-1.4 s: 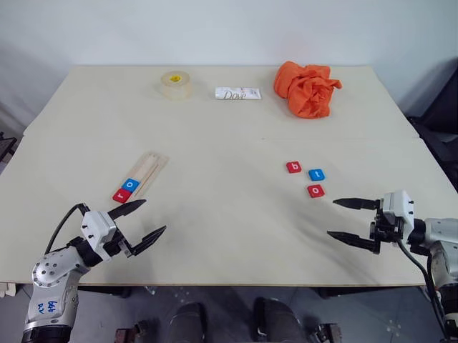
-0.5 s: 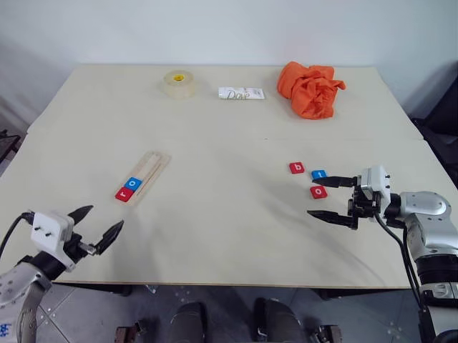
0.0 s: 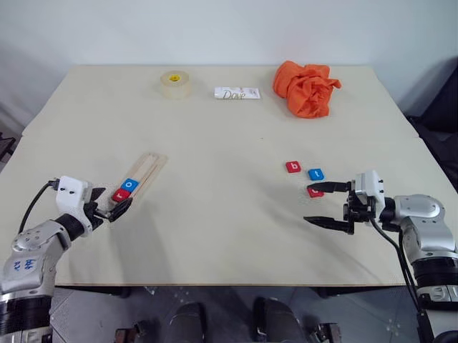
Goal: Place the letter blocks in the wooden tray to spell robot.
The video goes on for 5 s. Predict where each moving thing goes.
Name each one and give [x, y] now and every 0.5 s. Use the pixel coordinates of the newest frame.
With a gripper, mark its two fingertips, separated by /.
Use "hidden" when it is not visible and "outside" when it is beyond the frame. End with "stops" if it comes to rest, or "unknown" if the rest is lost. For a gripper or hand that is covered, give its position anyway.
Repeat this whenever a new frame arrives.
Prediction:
wooden tray: [140, 179] [153, 181] [166, 184] [187, 191] [240, 210] [249, 218] [249, 217] [250, 218] [247, 218] stops
red letter r block: [120, 196] [134, 196] [147, 196] [167, 198] [215, 209] [224, 216] [225, 214] [225, 215] [221, 215] stops
blue letter o block: [130, 186] [146, 185] [162, 185] [186, 188] [235, 207] [244, 215] [244, 214] [245, 215] [242, 215] [240, 215] [238, 215]
left gripper: [106, 189]/[132, 198] [123, 188]/[146, 201] [140, 188]/[159, 204] [165, 188]/[178, 211] [215, 199]/[220, 226] [225, 202]/[228, 232] [195, 184]/[203, 217] [183, 200]/[185, 234] [190, 195]/[192, 232] [198, 197]/[200, 234] [196, 199]/[200, 237]
right gripper: [306, 186]/[303, 218] [307, 186]/[303, 217] [307, 186]/[303, 217] [308, 186]/[303, 217] [318, 197]/[313, 229] [324, 195]/[316, 227] [343, 181]/[321, 198] [333, 184]/[308, 197] [323, 175]/[298, 186] [290, 156]/[265, 164] [288, 157]/[266, 165]

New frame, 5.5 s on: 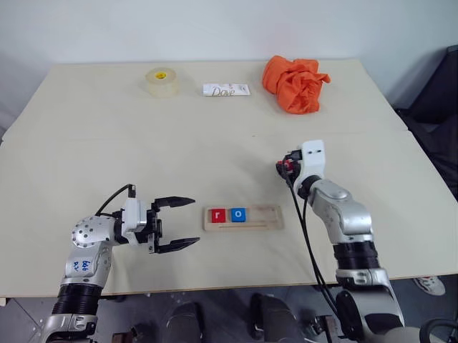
blue letter o block: [238, 215] [237, 215] [238, 215] [238, 215] [238, 214] [238, 213] [238, 213] [238, 214] [235, 214] [231, 214] [228, 215]
red letter b block: [284, 166] [309, 189] [308, 210] [308, 210] [308, 210] [302, 210] [280, 211] [258, 212] [250, 212] [245, 213] [242, 214]
right gripper: [291, 160]/[276, 165] [317, 184]/[303, 189] [316, 204]/[299, 206] [317, 189]/[291, 207] [312, 198]/[304, 222] [303, 203]/[299, 217] [281, 203]/[278, 218] [259, 204]/[258, 219] [250, 203]/[250, 219] [245, 203]/[244, 220] [242, 204]/[241, 221]

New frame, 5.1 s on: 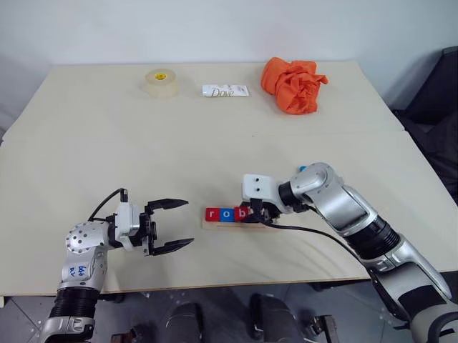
right gripper: [241, 204]/[240, 221] [242, 206]/[241, 223] [240, 207]/[238, 224] [262, 199]/[255, 219] [283, 190]/[272, 214] [318, 186]/[300, 210] [342, 196]/[318, 215] [350, 198]/[325, 214] [337, 192]/[312, 203] [321, 186]/[298, 192] [324, 188]/[306, 193]

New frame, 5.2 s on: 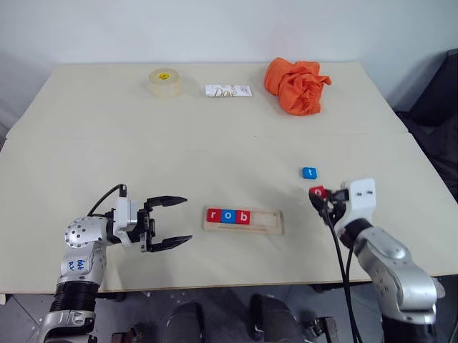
red letter o block: [318, 193] [314, 213] [308, 217] [308, 217] [303, 209] [275, 210] [263, 214] [258, 216] stops
right gripper: [326, 189]/[309, 193] [325, 203]/[304, 212] [323, 199]/[297, 214] [311, 205]/[302, 228] [302, 201]/[299, 219] [275, 202]/[272, 218] [262, 205]/[259, 222] [256, 204]/[254, 225] [254, 196]/[250, 220] [257, 198]/[254, 202] [255, 199]/[254, 203]

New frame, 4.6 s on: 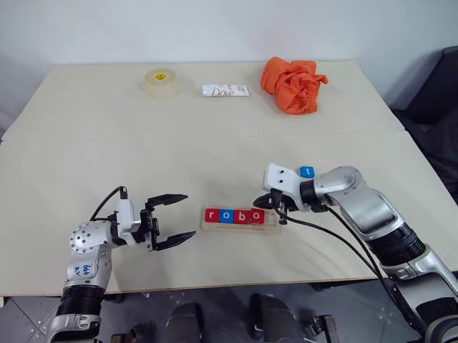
blue letter t block: [307, 172] [308, 172] [312, 173] [310, 173] [309, 172] [308, 172] [314, 170] [317, 193] [318, 212] stops
right gripper: [255, 201]/[253, 204] [255, 198]/[254, 202] [311, 184]/[294, 208] [312, 178]/[293, 195] [313, 171]/[292, 182] [313, 167]/[292, 172] [319, 167]/[303, 172] [323, 191]/[309, 195] [325, 207]/[304, 212] [321, 203]/[305, 221] [314, 202]/[309, 226]

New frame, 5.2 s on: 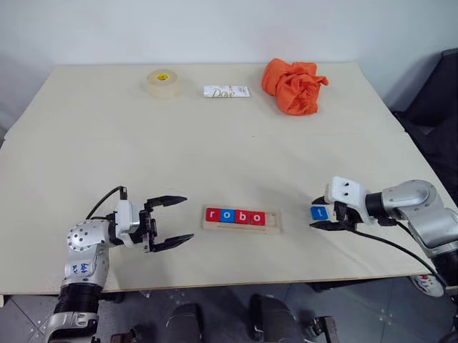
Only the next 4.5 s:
blue letter t block: [319, 213] [311, 203] [289, 202] [275, 215] [267, 219] stops
right gripper: [311, 203]/[309, 225] [303, 195]/[300, 211] [282, 196]/[278, 209] [269, 208]/[266, 222] [260, 212]/[257, 226] [259, 203]/[254, 229] [269, 210]/[265, 230] [265, 222]/[262, 229] [262, 221]/[260, 225] [271, 211]/[270, 218]

